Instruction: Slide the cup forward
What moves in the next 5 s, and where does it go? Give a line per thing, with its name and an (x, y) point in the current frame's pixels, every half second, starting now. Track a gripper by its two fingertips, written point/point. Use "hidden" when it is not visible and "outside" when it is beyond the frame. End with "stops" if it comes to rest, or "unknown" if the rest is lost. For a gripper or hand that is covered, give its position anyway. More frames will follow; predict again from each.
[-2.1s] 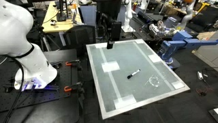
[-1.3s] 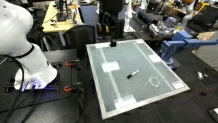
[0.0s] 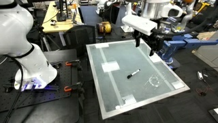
gripper: (151, 55)/(138, 47) (157, 65)/(143, 57) (158, 65)/(144, 58) (160, 65)/(146, 58) (163, 67)/(150, 60) (160, 71)/(148, 64) (158, 76)/(147, 68) (158, 76)/(147, 69) (156, 77)/(145, 70) (152, 76)/(147, 72) (150, 74)/(149, 74)

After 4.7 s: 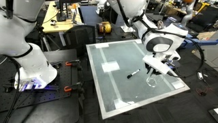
clear glass cup: (154, 78) (154, 78) (152, 78) (151, 78) (149, 79) (147, 79) (144, 79) (135, 80) (130, 81) (127, 82) (126, 82)
gripper: (151, 75)/(148, 73) (150, 75)/(149, 74) (149, 75)/(149, 75) (148, 74)/(148, 74) (149, 74)/(148, 74) (148, 74)/(147, 74) (142, 75)/(141, 74) (134, 75)/(133, 75) (128, 76)/(128, 76) (126, 77)/(126, 76) (127, 78)/(125, 74)

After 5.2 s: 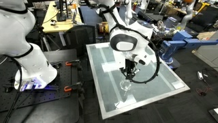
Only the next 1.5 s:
gripper: (127, 79)/(125, 72) (128, 77)/(125, 67) (128, 71)/(124, 62) (128, 62)/(123, 53)

